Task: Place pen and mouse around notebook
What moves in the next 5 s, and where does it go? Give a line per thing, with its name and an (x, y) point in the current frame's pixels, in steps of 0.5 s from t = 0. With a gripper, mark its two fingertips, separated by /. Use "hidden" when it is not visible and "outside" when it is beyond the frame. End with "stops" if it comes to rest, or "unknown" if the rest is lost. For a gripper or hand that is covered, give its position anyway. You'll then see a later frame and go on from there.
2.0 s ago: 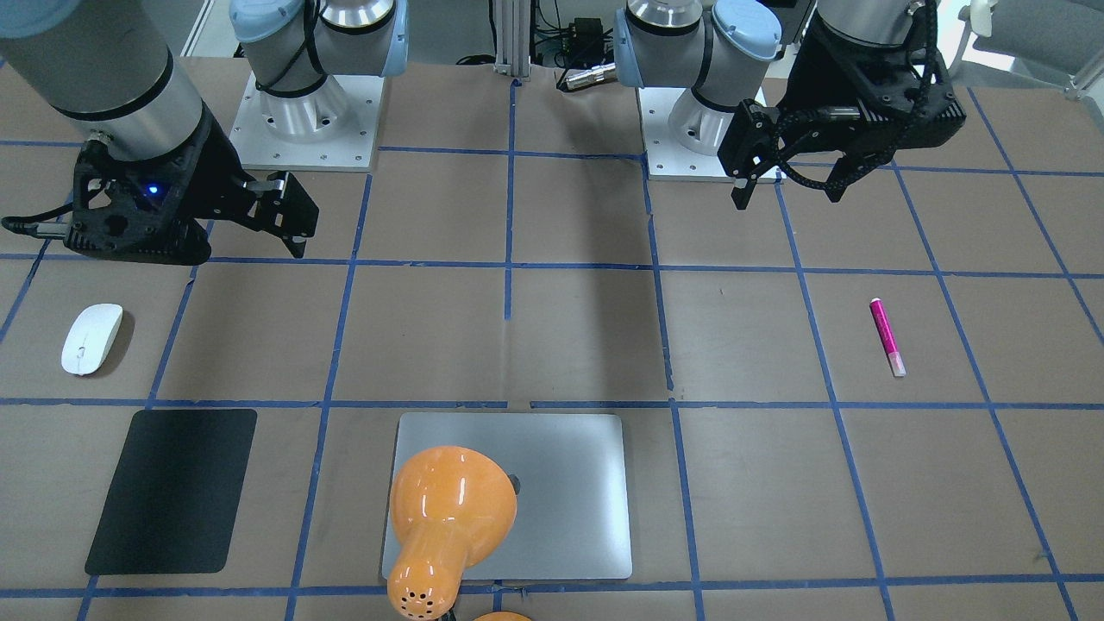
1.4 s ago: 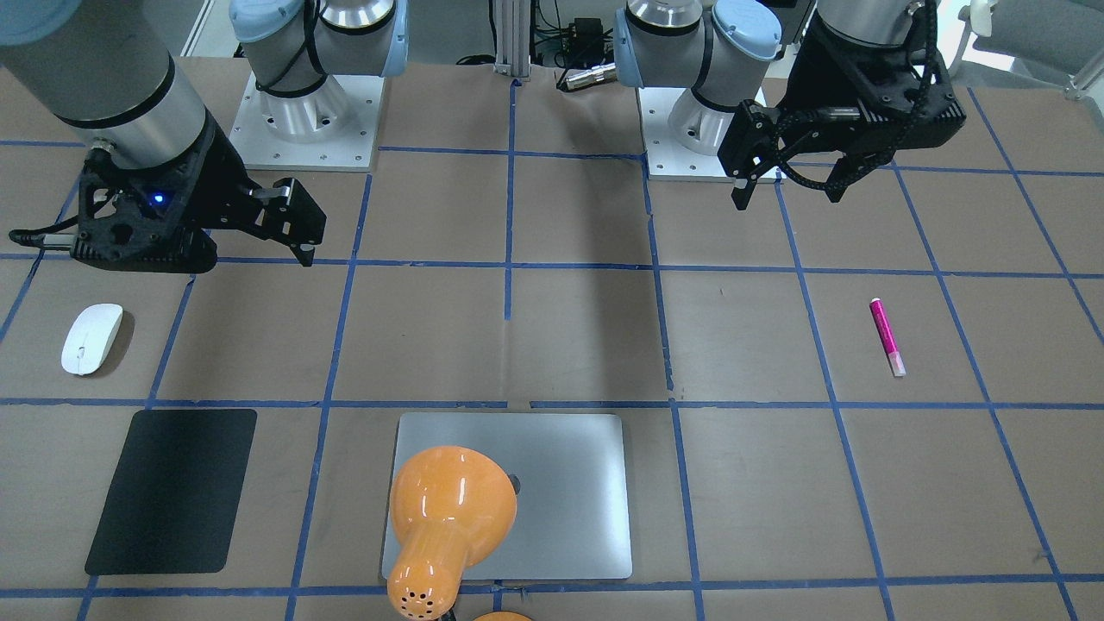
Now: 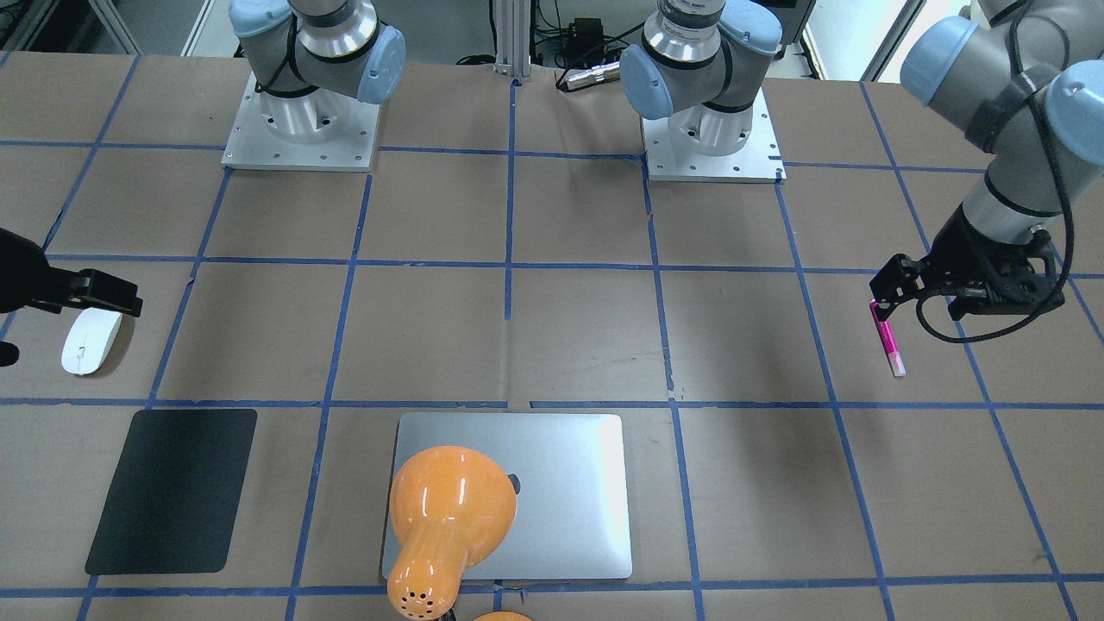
white computer mouse: (91, 338) (91, 338) (91, 338) (91, 338) (91, 338) (91, 338) (96, 351) (114, 397) (132, 436) (153, 461) (167, 478)
pink pen: (887, 336) (887, 336) (887, 336) (885, 336) (872, 336) (859, 335) (818, 332) (705, 321) (609, 316) (556, 325) (517, 333)
robot's left gripper: (947, 315)/(879, 316) (913, 330)/(854, 328) (904, 339)/(848, 336) (897, 340)/(849, 337) (883, 342)/(862, 341) (882, 340)/(872, 341) (826, 337)/(818, 342) (704, 328)/(698, 336) (605, 310)/(602, 319) (536, 321)/(534, 330) (518, 331)/(516, 341)
robot's right gripper: (135, 306)/(61, 302) (73, 296)/outside (90, 321)/(20, 320) (120, 328)/(54, 326) (118, 324)/(52, 323) (120, 337)/(58, 334) (113, 333)/(69, 331) (111, 343)/(65, 339) (163, 446)/(115, 444) (182, 468)/(135, 468) (191, 469)/(117, 470)

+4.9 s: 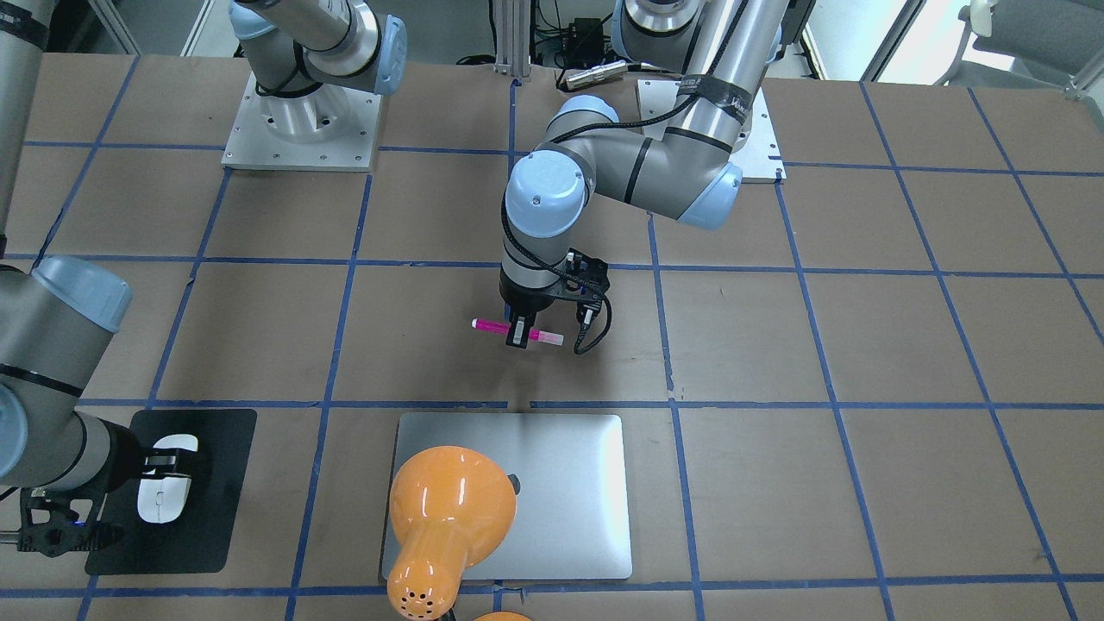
robot's left gripper: (520, 329)/(518, 339) (517, 324)/(509, 350) (564, 298)/(514, 331) (695, 248)/(623, 258) (787, 212)/(705, 207) (796, 200)/(713, 193) (798, 198)/(715, 191) stops
robot's right gripper: (190, 468)/(121, 469) (218, 452)/(135, 458) (294, 343)/(205, 352) (309, 225)/(215, 229) (294, 196)/(201, 194) stops

